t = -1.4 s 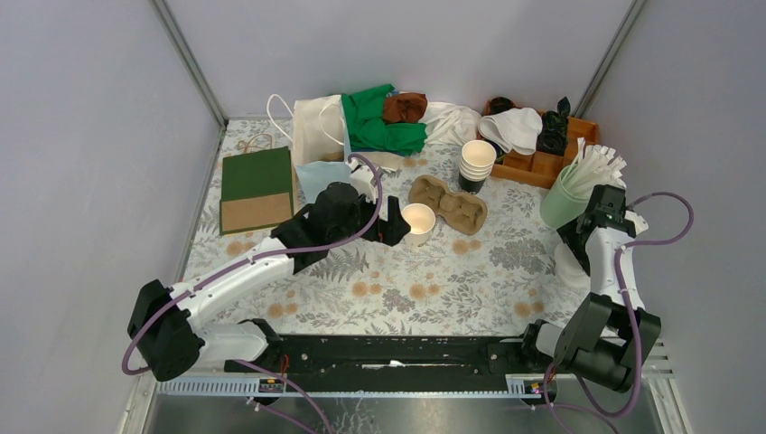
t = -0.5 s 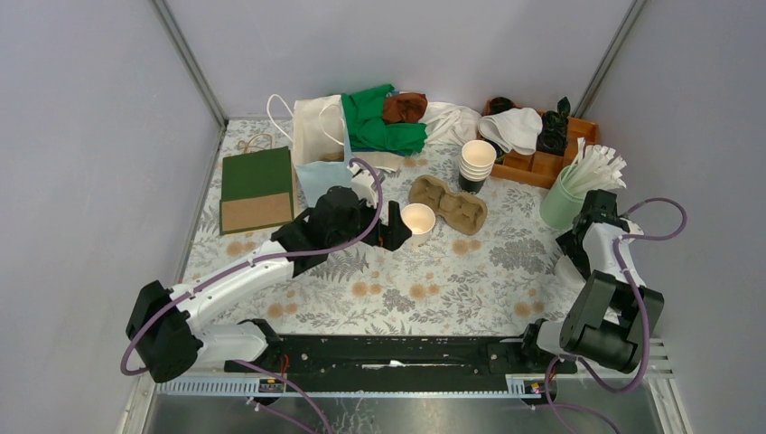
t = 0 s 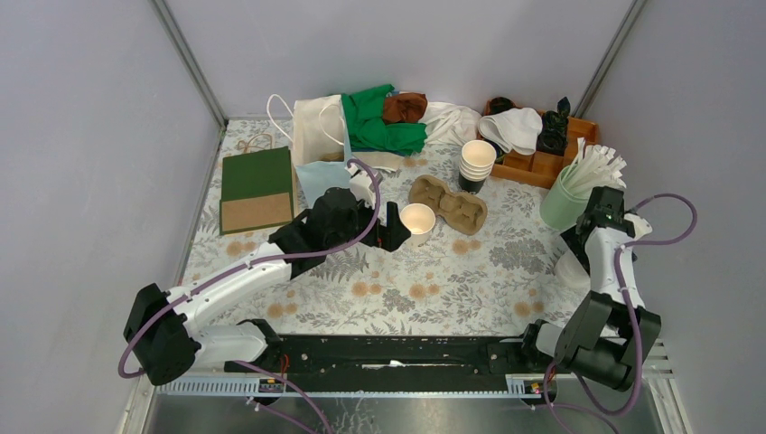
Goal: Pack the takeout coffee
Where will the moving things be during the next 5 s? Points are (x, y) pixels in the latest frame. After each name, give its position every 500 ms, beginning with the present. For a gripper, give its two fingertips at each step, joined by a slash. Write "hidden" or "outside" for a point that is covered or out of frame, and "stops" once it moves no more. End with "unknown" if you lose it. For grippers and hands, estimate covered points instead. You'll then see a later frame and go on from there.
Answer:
white cup lid: (573, 263) (520, 245) (467, 227) (427, 215) (419, 217) stops
robot's left gripper: (381, 222)/(410, 232) (381, 221)/(409, 232) (380, 220)/(409, 227) (372, 209)/(395, 210) (369, 209)/(390, 209) (369, 209)/(389, 209) (368, 210)/(389, 209) (376, 215)/(388, 214) (387, 212)/(395, 211) (389, 211)/(395, 211) (395, 220)/(399, 220)
robot's right gripper: (575, 248)/(594, 275) (535, 226)/(559, 248) (453, 212)/(481, 222) (414, 208)/(443, 212) (405, 212)/(435, 212) (406, 218)/(438, 216) (401, 219)/(435, 216) (416, 205)/(444, 206) (429, 208)/(445, 212) stops

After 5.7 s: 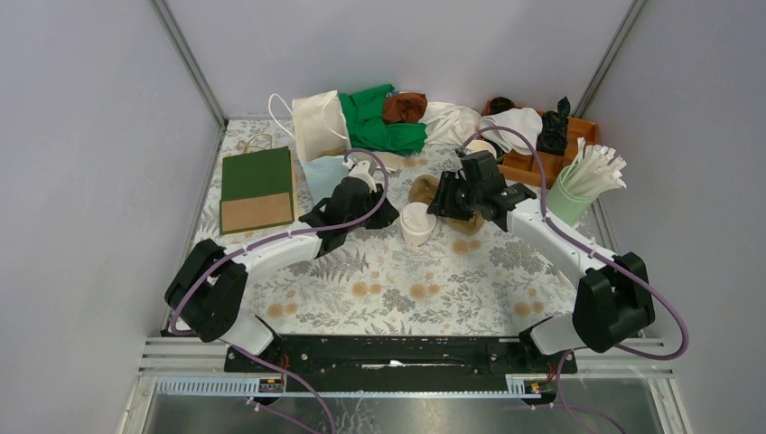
robot's left gripper: (394, 212)/(398, 212) (396, 211)/(400, 211) (398, 211)/(401, 211) (400, 209)/(401, 209) (402, 209)/(403, 209) (402, 208)/(404, 208) (403, 200)/(406, 200) (398, 221)/(404, 221) (403, 227)/(409, 227) (404, 226)/(410, 225) (402, 216)/(407, 215)
robot's right gripper: (428, 211)/(440, 213) (427, 216)/(437, 218) (427, 215)/(436, 217) (428, 216)/(436, 217) (429, 216)/(436, 218) (430, 216)/(438, 217) (430, 209)/(439, 210) (429, 198)/(441, 199) (419, 192)/(433, 194) (416, 197)/(429, 198) (423, 205)/(437, 207)

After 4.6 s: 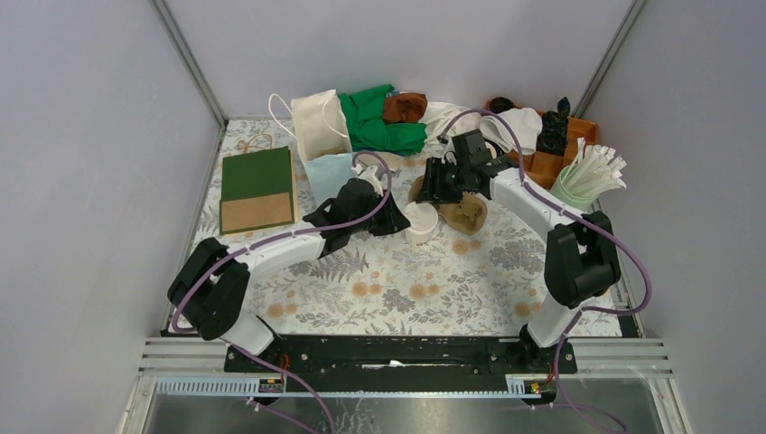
robot's left gripper: (404, 223)/(409, 222) (403, 213)/(407, 212) (404, 209)/(409, 209) (405, 219)/(408, 219) (407, 221)/(411, 220) (409, 220)/(413, 219) (410, 218)/(413, 218) (410, 218)/(413, 218) (410, 217)/(413, 216) (411, 210)/(417, 210) (406, 206)/(414, 206)
robot's right gripper: (417, 201)/(430, 202) (425, 208)/(439, 210) (435, 211)/(449, 213) (433, 205)/(443, 206) (431, 207)/(440, 208) (432, 208)/(438, 209) (432, 209)/(438, 209) (432, 210)/(438, 211) (432, 210)/(439, 211) (435, 211)/(442, 212) (436, 203)/(446, 204)

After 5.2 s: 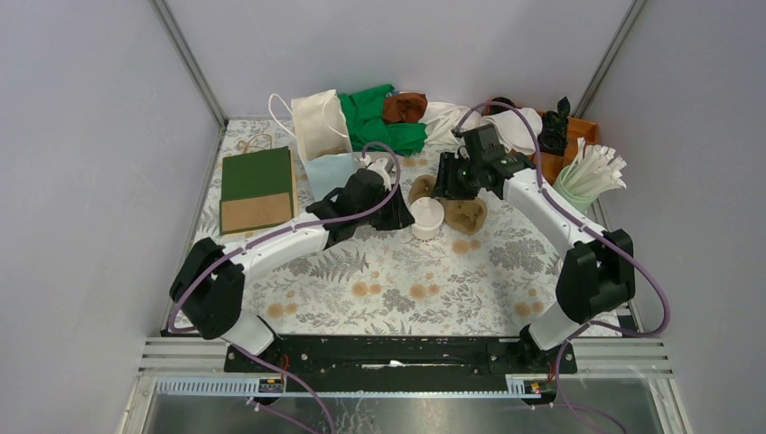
robot's right gripper: (432, 196)/(446, 197) (427, 196)/(441, 196) (430, 210)/(444, 211) (434, 217)/(448, 219) (434, 207)/(444, 208) (434, 209)/(442, 210) stops

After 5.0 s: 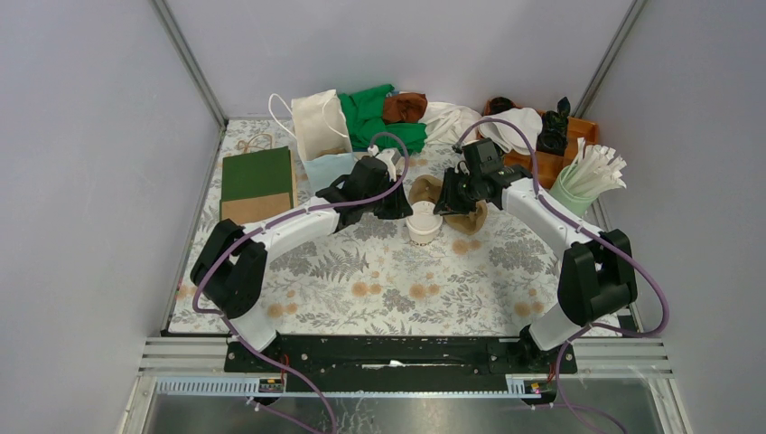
robot's right gripper: (434, 212)/(439, 213) (433, 213)/(439, 214) (433, 214)/(438, 215) (433, 214)/(439, 215) (433, 213)/(439, 214) (432, 204)/(442, 206) (434, 204)/(454, 205) (439, 206)/(449, 207) (443, 215)/(448, 217) stops

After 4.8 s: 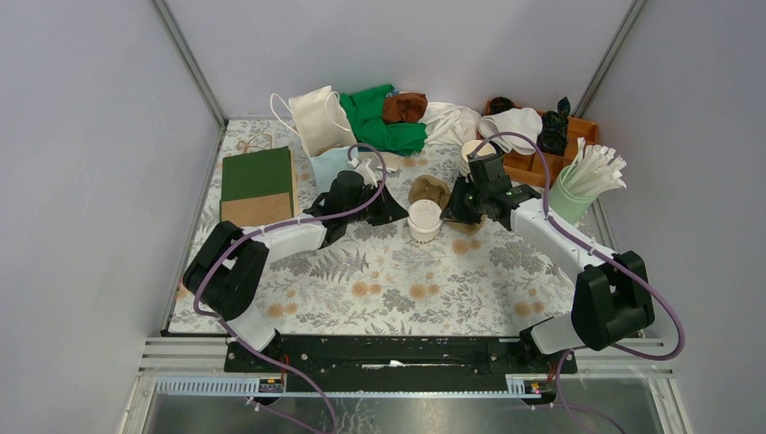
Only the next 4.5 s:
robot's left gripper: (406, 213)/(407, 213) (406, 213)/(407, 213) (406, 212)/(407, 212) (406, 212)/(408, 212) (407, 212)/(408, 212) (407, 211)/(408, 211) (399, 202)/(407, 202) (322, 176)/(357, 174) (271, 178)/(307, 167) (264, 182)/(300, 169)
robot's right gripper: (441, 216)/(445, 218) (441, 215)/(446, 217) (446, 212)/(450, 213) (443, 215)/(447, 216) (443, 215)/(445, 216) (446, 212)/(450, 214) (430, 196)/(462, 200) (413, 206)/(447, 206) stops

